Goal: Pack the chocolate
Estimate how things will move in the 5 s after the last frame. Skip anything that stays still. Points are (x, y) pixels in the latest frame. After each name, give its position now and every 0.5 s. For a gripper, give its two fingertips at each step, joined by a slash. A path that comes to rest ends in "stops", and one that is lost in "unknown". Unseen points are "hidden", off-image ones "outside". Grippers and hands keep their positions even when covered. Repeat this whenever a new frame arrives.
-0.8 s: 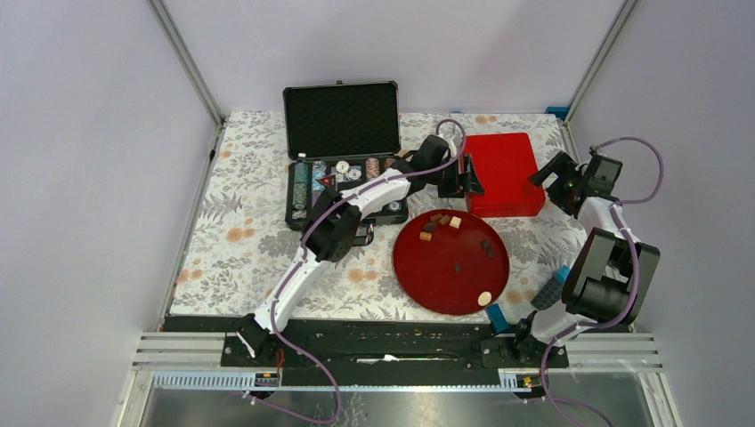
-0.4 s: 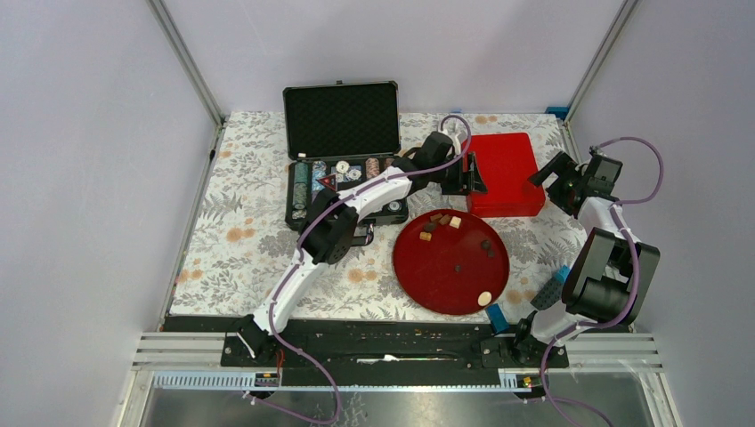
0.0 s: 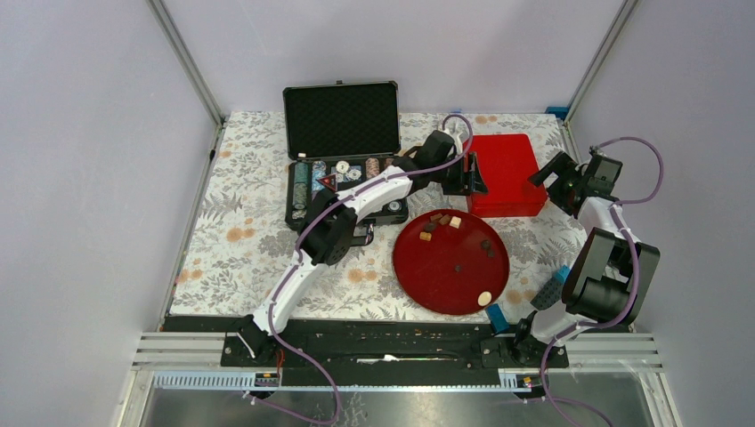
robot's left gripper: (471, 193)/(487, 191) (468, 190)/(485, 189) (446, 150)/(464, 148) (423, 167)/(442, 164) (422, 168)/(441, 165) (418, 173)/(438, 170) (416, 173)/(435, 170) (413, 180)/(432, 177) stops
robot's right gripper: (530, 179)/(551, 197) (527, 179)/(549, 197) (512, 147)/(541, 158) (508, 182)/(538, 191) (492, 160)/(523, 166) (482, 193)/(512, 198) (483, 144)/(514, 150) (484, 192)/(515, 197) (486, 195)/(517, 200) (486, 202)/(517, 208) (485, 171)/(516, 177)

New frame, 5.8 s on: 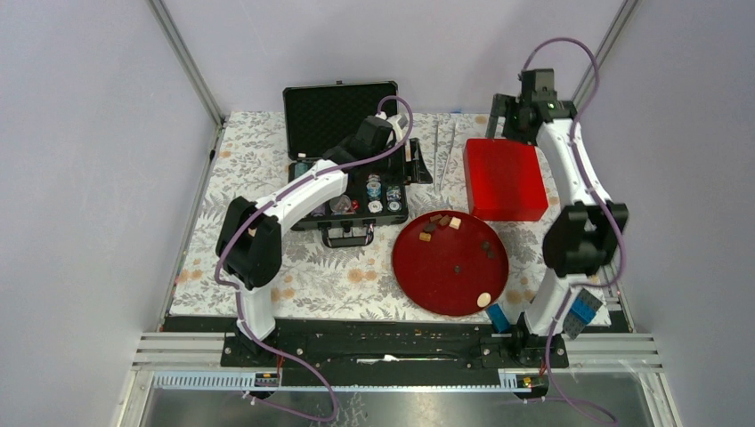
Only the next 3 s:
robot's left gripper: (411, 182)/(431, 179) (406, 183)/(426, 180) (402, 178)/(423, 177) (394, 172)/(416, 170) (372, 171)/(399, 170) (308, 187)/(345, 183) (289, 208)/(327, 202)
robot's right gripper: (491, 137)/(523, 143) (493, 136)/(521, 143) (506, 150)/(534, 158) (511, 137)/(541, 145) (506, 159)/(536, 167) (538, 149)/(573, 165) (532, 208)/(566, 226)

